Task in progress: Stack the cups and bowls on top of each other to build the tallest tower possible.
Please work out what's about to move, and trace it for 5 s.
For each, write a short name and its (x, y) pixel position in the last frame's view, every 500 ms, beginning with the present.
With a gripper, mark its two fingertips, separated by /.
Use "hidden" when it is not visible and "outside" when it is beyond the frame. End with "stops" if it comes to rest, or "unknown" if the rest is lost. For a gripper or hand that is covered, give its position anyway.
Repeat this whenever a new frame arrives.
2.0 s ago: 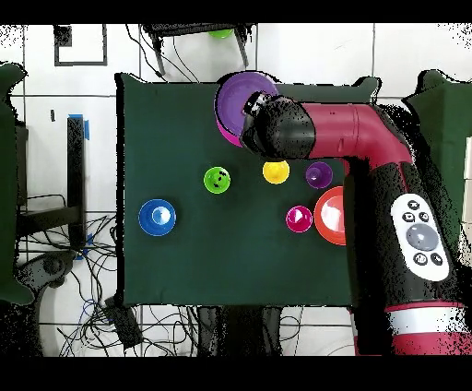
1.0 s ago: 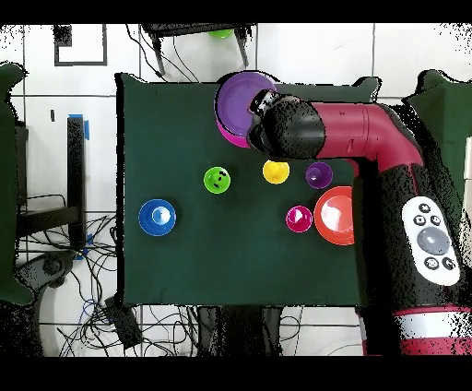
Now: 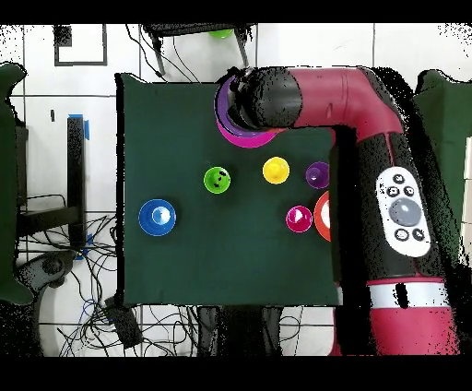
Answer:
small orange bowl: hidden (263, 88) (262, 78) (256, 80) (249, 80) (251, 81) (253, 85) (249, 88) (241, 90) (240, 89) (255, 87)
gripper: (264, 91)/(264, 91) (251, 67)/(251, 67) (248, 55)/(248, 55) (241, 61)/(241, 61) (234, 61)/(234, 61) (233, 61)/(233, 61) (237, 65)/(237, 65) (236, 70)/(236, 70) (225, 75)/(225, 75) (222, 72)/(222, 72) (241, 70)/(241, 70)

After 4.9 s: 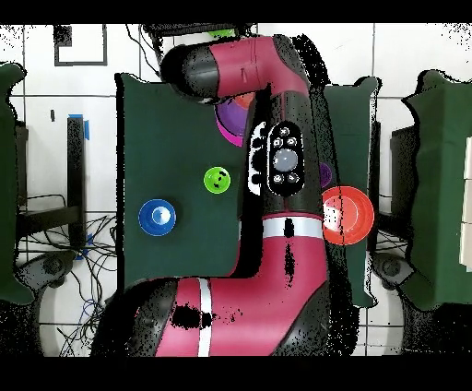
small orange bowl: (252, 87) (267, 87) (270, 86) (265, 86) (260, 87) hidden hidden hidden hidden hidden hidden
gripper: (237, 70)/(237, 70) (253, 70)/(253, 70) (258, 72)/(258, 72) (250, 72)/(250, 72) (245, 72)/(245, 72) (245, 73)/(245, 73) (247, 74)/(247, 74) (241, 74)/(241, 74) (238, 76)/(238, 76) (240, 82)/(240, 82) (240, 89)/(240, 89)

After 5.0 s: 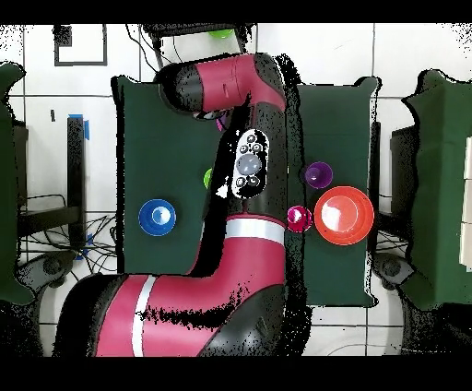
gripper: (240, 90)/(240, 90) (239, 92)/(239, 92) (241, 89)/(241, 89) (238, 87)/(238, 87) (235, 87)/(235, 87) (231, 89)/(231, 89) (233, 91)/(233, 91) (227, 87)/(240, 93) (227, 83)/(240, 89) (225, 79)/(238, 86) (222, 67)/(237, 76)

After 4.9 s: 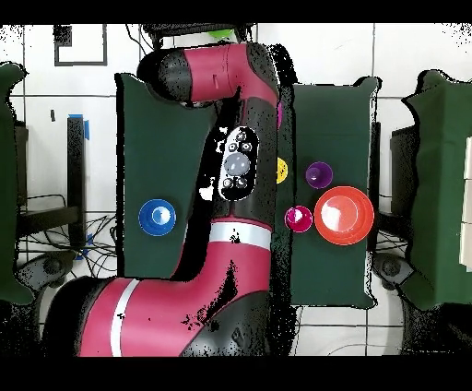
gripper: (223, 70)/(237, 78) (222, 62)/(237, 71) (227, 75)/(243, 85) (251, 86)/(265, 97) (279, 93)/(292, 105) (293, 98)/(305, 110) (293, 106)/(304, 118) (286, 126)/(297, 137) (282, 138)/(293, 149) (279, 147)/(290, 157) (286, 153)/(297, 163)

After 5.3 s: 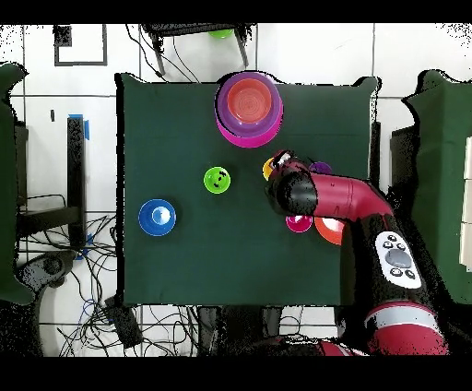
yellow cup: (276, 170) (276, 170) (276, 170) (274, 170) (271, 169) (276, 165) (274, 158) (263, 148) (250, 120) (245, 74) (246, 38)
gripper: (289, 155)/(300, 164) (283, 161)/(294, 170) (282, 170)/(293, 178) (283, 177)/(284, 178) (280, 173)/(280, 173) (285, 168)/(285, 168) (283, 160)/(283, 160) (275, 152)/(275, 152) (260, 125)/(260, 125) (259, 66)/(259, 66) (260, 38)/(260, 38)

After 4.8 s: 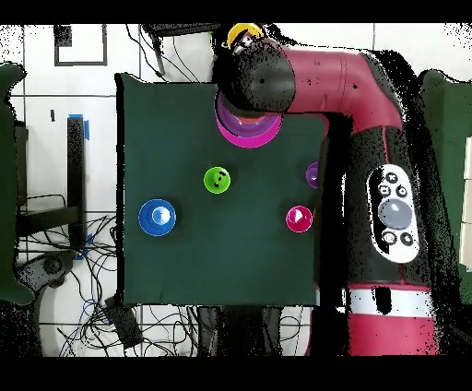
yellow cup: (246, 41) (247, 31) (249, 33) (252, 38) (260, 39) (266, 47) (262, 57) (264, 62) (267, 68) (262, 73) (260, 72)
gripper: (260, 47)/(260, 47) (261, 36)/(261, 36) (262, 41)/(262, 41) (264, 46)/(264, 46) (270, 47)/(270, 47) (277, 53)/(277, 53) (273, 65)/(273, 65) (273, 70)/(273, 70) (277, 75)/(277, 75) (273, 81)/(273, 81) (271, 79)/(271, 79)

